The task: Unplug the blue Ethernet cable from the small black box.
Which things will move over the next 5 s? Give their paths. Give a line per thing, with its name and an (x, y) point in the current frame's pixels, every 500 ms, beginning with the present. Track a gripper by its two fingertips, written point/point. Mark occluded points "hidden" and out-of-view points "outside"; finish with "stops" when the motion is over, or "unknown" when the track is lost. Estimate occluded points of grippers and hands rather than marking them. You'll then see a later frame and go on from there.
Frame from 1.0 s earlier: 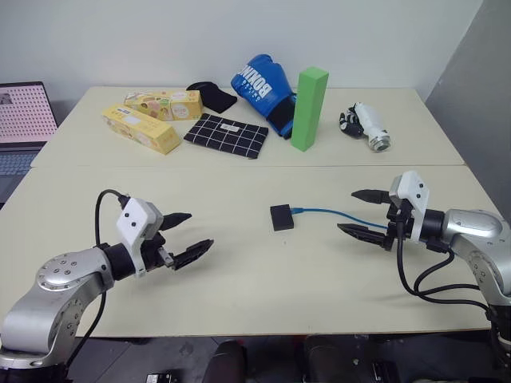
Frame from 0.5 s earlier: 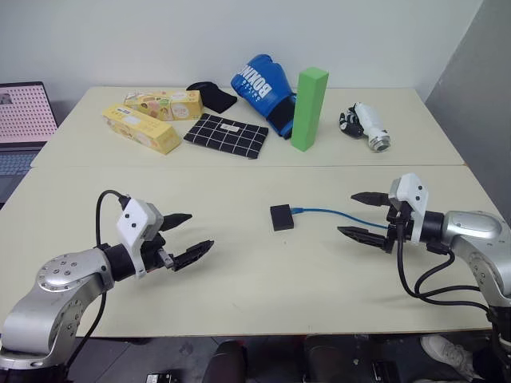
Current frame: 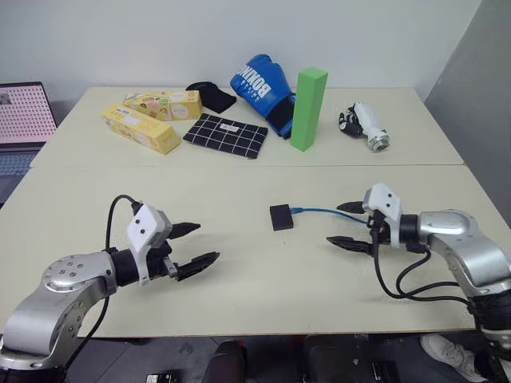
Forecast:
small black box: (282, 217) (282, 217) (282, 217) (282, 213) (259, 214) (244, 213) (244, 215) (250, 225) (261, 231) (262, 235) (260, 235)
blue Ethernet cable: (403, 233) (403, 233) (403, 233) (405, 231) (385, 228) (370, 226) (371, 226) (379, 230) (387, 234) stops
left gripper: (200, 225)/(220, 253) (216, 224)/(232, 255) (218, 226)/(234, 256) (220, 217)/(239, 233) (234, 211)/(246, 222) (239, 212)/(243, 219) (239, 214)/(242, 221) (246, 223)/(247, 231) (257, 227)/(257, 240) (259, 231)/(259, 244) (257, 231)/(257, 245)
right gripper: (336, 207)/(326, 239) (304, 194)/(299, 222) (298, 206)/(298, 218) (300, 201)/(300, 206) (278, 196)/(279, 202) (263, 192)/(265, 199) (266, 192)/(268, 204) (282, 200)/(283, 231) (277, 212)/(273, 239) (276, 216)/(271, 240) (279, 226)/(275, 236)

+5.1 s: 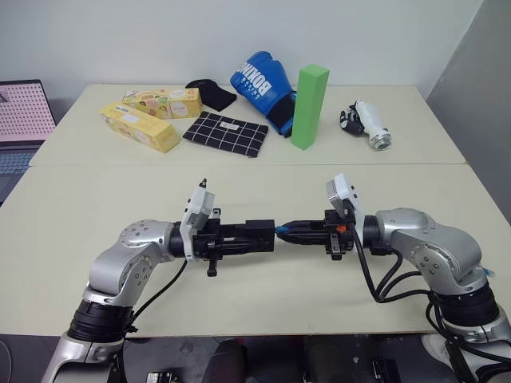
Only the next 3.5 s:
small black box: (259, 235) (259, 245) (253, 246) (245, 237) (224, 218) (176, 190) (162, 203) (184, 207)
blue Ethernet cable: (387, 235) (386, 236) (393, 233) (399, 243) (404, 258) stops
left gripper: (256, 231)/(256, 245) (256, 239)/(256, 254) (250, 239)/(249, 255) (241, 233)/(242, 246) (220, 216)/(225, 225) (171, 187)/(185, 194) (149, 202)/(167, 206) (128, 221)/(153, 231)
right gripper: (279, 227)/(276, 235) (280, 236)/(277, 244) (288, 230)/(286, 238) (297, 216)/(293, 224) (307, 198)/(299, 209) (288, 188)/(279, 216) (271, 188)/(261, 217) (294, 199)/(282, 224)

